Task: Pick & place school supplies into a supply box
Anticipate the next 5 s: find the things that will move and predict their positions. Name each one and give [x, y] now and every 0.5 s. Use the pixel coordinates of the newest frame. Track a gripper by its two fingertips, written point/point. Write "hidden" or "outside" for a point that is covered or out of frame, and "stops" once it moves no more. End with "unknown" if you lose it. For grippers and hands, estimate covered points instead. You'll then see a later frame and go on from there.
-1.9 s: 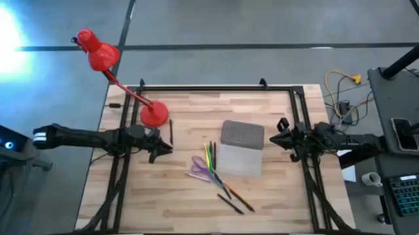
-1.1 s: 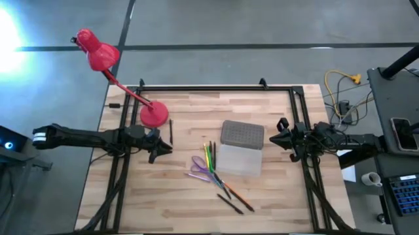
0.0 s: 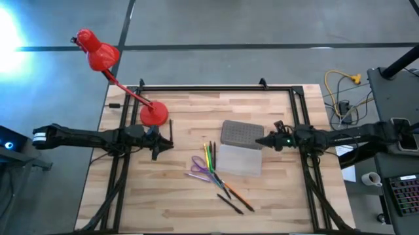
clear supply box with gray lid: [240, 148] [240, 148] [240, 148] [240, 148] [239, 149] [238, 150] [236, 149] [233, 146] [230, 144] stops
yellow pencil: [207, 156] [207, 156] [207, 156] [207, 156] [206, 156] [204, 156] [200, 156] [196, 157] stops
green pen: [210, 159] [210, 159] [210, 159] [210, 159] [209, 159] [207, 159] [203, 159] [200, 158] stops
dark gray pen: [211, 154] [211, 154] [211, 154] [211, 154] [210, 154] [209, 154] [206, 153] [204, 153] [202, 152] stops
black pen: [215, 156] [215, 156] [215, 156] [215, 156] [214, 156] [213, 156] [210, 155] [207, 155] [206, 154] stops
robot's left gripper: [173, 143]/[174, 146] [166, 111]/[165, 109] [165, 108]/[165, 107] [183, 106]/[184, 107] [196, 119]/[198, 121] [209, 138]/[209, 138] [216, 143]/[216, 143] [216, 143]/[217, 143] [213, 146]/[213, 147] stops
robot's right gripper: [255, 139]/[255, 139] [262, 112]/[262, 112] [269, 130]/[273, 129] [282, 137]/[287, 137] [270, 146]/[275, 147] [261, 154]/[265, 155] [250, 149]/[254, 149] [235, 143]/[238, 141] [250, 155]/[254, 155] [246, 156]/[248, 154] [253, 169]/[255, 166]

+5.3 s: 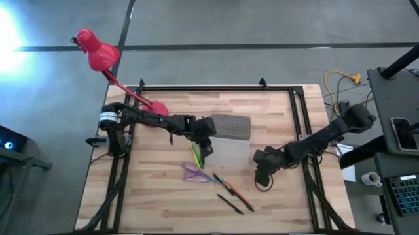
clear supply box with gray lid: [229, 141] [228, 138] [226, 129] [229, 129] [237, 149] [245, 169] [250, 174] [251, 169] [237, 153] [234, 149] [234, 149]
dark gray pen: [200, 150] [197, 149] [192, 146] stops
black pen: [203, 152] [200, 150] [194, 147] stops
robot's left gripper: [210, 143]/[211, 143] [211, 142]/[211, 143] [218, 139]/[218, 139] [221, 133]/[222, 133] [215, 133]/[216, 134] [207, 136]/[208, 136] [206, 136]/[206, 137] [205, 138]/[205, 139] [187, 132]/[188, 133] [170, 129]/[171, 129] [165, 128]/[171, 128]
robot's right gripper: [255, 172]/[256, 168] [246, 161]/[248, 157] [241, 152]/[244, 148] [238, 132]/[241, 127] [217, 135]/[218, 130] [229, 138]/[231, 134] [248, 153]/[249, 149] [244, 146]/[244, 143] [224, 130]/[225, 126] [239, 123]/[244, 116] [241, 130]/[249, 122]

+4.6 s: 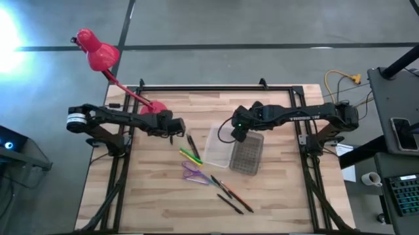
slim black pen: [171, 132] [171, 132] [171, 132] [175, 134] [195, 127] [210, 132] [216, 139] stops
robot's left gripper: [169, 126]/[172, 127] [166, 129]/[172, 129] [171, 130]/[173, 130] [173, 130]/[173, 131] [197, 121]/[197, 121] [217, 127]/[218, 127] [214, 134]/[215, 134] [211, 138]/[215, 139] [193, 162]/[193, 166] [190, 166]/[189, 170] [190, 168]/[189, 170]
robot's right gripper: [239, 125]/[245, 117] [242, 131]/[250, 123] [245, 134]/[252, 127] [246, 134]/[253, 127] [246, 135]/[254, 128] [259, 132]/[267, 127] [265, 138]/[274, 133] [263, 139]/[272, 133] [252, 144]/[258, 136] stops

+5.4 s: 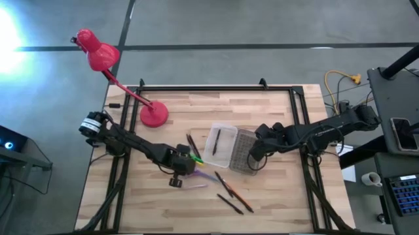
purple scissors: [197, 172] [197, 173] [198, 173] [198, 173] [199, 174] [197, 174] [200, 167] [209, 156] [218, 146] stops
robot's left gripper: [187, 170]/[187, 170] [187, 170]/[187, 171] [190, 167]/[189, 174] [192, 170]/[192, 176] [189, 172]/[188, 177] [188, 174]/[188, 176] [187, 168]/[187, 170] [213, 146]/[215, 147] [220, 150]/[221, 151] [211, 155]/[213, 156] [212, 152]/[216, 153]

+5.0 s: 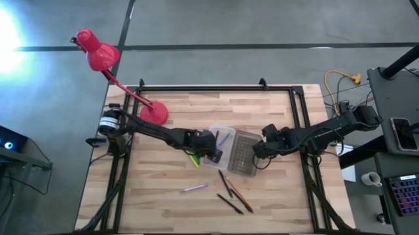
black pen: [242, 201] [242, 201] [242, 201] [242, 201] hidden hidden hidden hidden [222, 132] [222, 135] [221, 136]
robot's left gripper: [212, 152]/[216, 153] [195, 147]/[195, 151] [189, 144]/[189, 148] [186, 136]/[185, 141] [179, 136]/[179, 140] [182, 133]/[182, 137] [179, 139]/[180, 143] [178, 144]/[179, 148] [177, 144]/[178, 148] [180, 142]/[181, 146] [180, 136]/[181, 139]
robot's right gripper: [260, 142]/[268, 138] [262, 146]/[268, 140] [257, 179]/[261, 171] [244, 197]/[251, 191] [240, 206]/[248, 201] [249, 199]/[251, 198] [239, 186]/[240, 186] [217, 141]/[220, 141] [231, 159]/[238, 157] [240, 185]/[246, 182] [237, 171]/[243, 168]

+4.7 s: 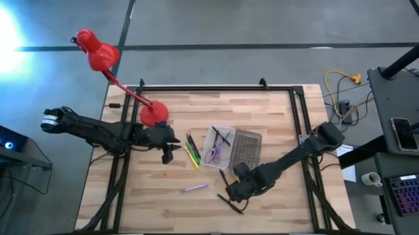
black click pen: [227, 183] [227, 183] [227, 183] [227, 183] [227, 183] [227, 183] [227, 183] [227, 183] [227, 183] [221, 186] [217, 188]
orange pencil: [239, 187] [239, 187] [239, 187] [238, 189] [238, 192] [238, 193] [238, 192] [237, 192] [236, 191] [231, 190] [227, 189]
robot's left gripper: [180, 142]/[181, 146] [179, 135]/[181, 138] [179, 136]/[181, 139] [180, 136]/[181, 139] [179, 136]/[181, 139] [180, 137]/[182, 140] [179, 141]/[181, 144] stops
robot's right gripper: [237, 187]/[243, 183] [238, 179]/[244, 175] [237, 192]/[243, 188] [239, 187]/[240, 186] [235, 185]/[235, 185] [224, 168]/[224, 168] [234, 192]/[237, 191] [234, 192]/[240, 190] [239, 189]/[240, 188] [230, 192]/[230, 192] [224, 179]/[224, 179]

